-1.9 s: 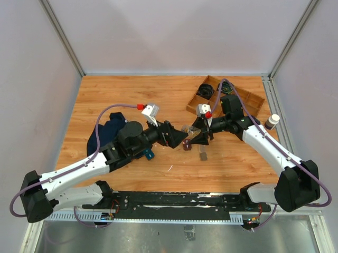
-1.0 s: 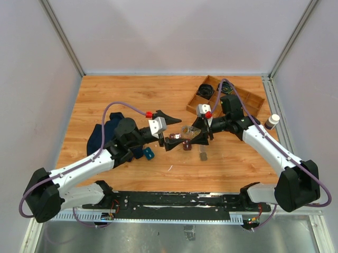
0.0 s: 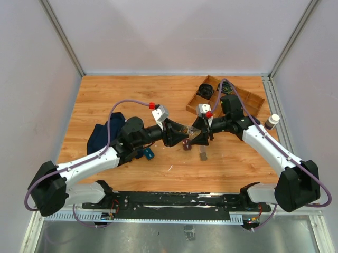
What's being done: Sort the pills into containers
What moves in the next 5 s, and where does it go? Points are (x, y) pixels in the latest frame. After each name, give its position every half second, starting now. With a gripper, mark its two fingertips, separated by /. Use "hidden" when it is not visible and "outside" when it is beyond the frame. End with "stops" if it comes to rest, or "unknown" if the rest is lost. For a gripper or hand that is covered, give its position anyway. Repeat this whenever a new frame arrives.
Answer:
robot's left gripper: (185, 128)/(189, 134) (180, 128)/(191, 131) (175, 125)/(188, 138) (179, 123)/(185, 141) (184, 127)/(187, 135) (184, 127)/(186, 131) (184, 128)/(189, 131) (183, 128)/(192, 134) (181, 125)/(192, 134) (183, 123)/(192, 130) (185, 125)/(190, 129)

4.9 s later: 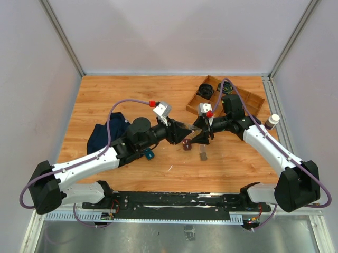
clear glass pill jar: (193, 131) (193, 131) (209, 98) (237, 76) (235, 74) (222, 113) (217, 131) (217, 145) (213, 150) stops
small round jar lid: (186, 128) (174, 128) hidden hidden hidden hidden (163, 152) stops
robot's left gripper: (185, 125)/(191, 130) (175, 126)/(180, 130) (165, 146)/(172, 148) (159, 149)/(169, 151) (157, 148)/(171, 150) (161, 143)/(173, 150) (159, 145)/(170, 152) (157, 146)/(168, 154) stops
robot's right gripper: (189, 141)/(188, 131) (190, 141)/(188, 131) (197, 124)/(199, 113) (223, 79)/(226, 70) (224, 79)/(225, 68) (212, 123)/(213, 111) (210, 144)/(210, 133) (214, 154)/(213, 144) (213, 158)/(212, 149) stops

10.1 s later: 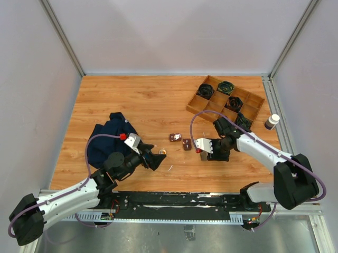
clear glass pill jar: (208, 150) (208, 150) (208, 151) (208, 151) (207, 150) (207, 150) (207, 151) (207, 150) (202, 141) (196, 129) (205, 120)
robot's right gripper: (218, 160)/(217, 150) (219, 159)/(217, 149) (218, 160)/(217, 150) (218, 160)/(217, 150) (218, 160)/(217, 149) (217, 159)/(216, 149) (217, 160)/(216, 150) (215, 160)/(214, 150) (199, 140)/(199, 129) (189, 138)/(189, 129) (196, 128)/(198, 119)

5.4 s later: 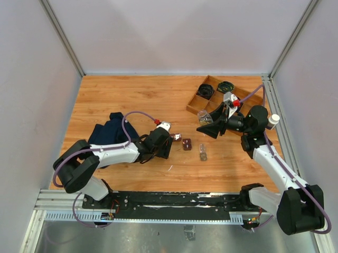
clear glass pill jar: (205, 119) (205, 119) (206, 119) (206, 119) (206, 124) (198, 134) (191, 139) stops
robot's left gripper: (157, 148)/(168, 151) (158, 149)/(168, 152) (159, 150)/(168, 153) (159, 151)/(167, 153) (166, 142)/(172, 144) (177, 137)/(178, 139) (178, 135)/(180, 137) (181, 136)/(183, 138) (182, 136)/(185, 138) (183, 136)/(187, 137) (184, 137)/(188, 138)
robot's right gripper: (197, 127)/(199, 119) (197, 127)/(199, 119) (198, 127)/(200, 118) (198, 127)/(200, 118) (199, 132)/(200, 123) (193, 144)/(193, 133) (190, 148)/(190, 137) stops

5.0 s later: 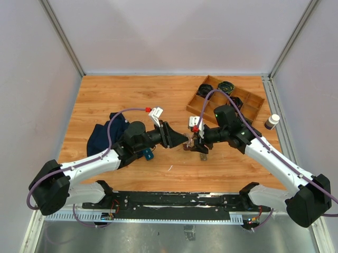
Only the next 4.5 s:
robot's left gripper: (184, 137)/(188, 138) (185, 136)/(188, 138) (184, 136)/(187, 139) (185, 136)/(189, 138) (186, 136)/(189, 139) (187, 136)/(189, 142) (187, 136)/(189, 142) (185, 138)/(188, 147) (176, 140)/(180, 154) (171, 126)/(179, 131)

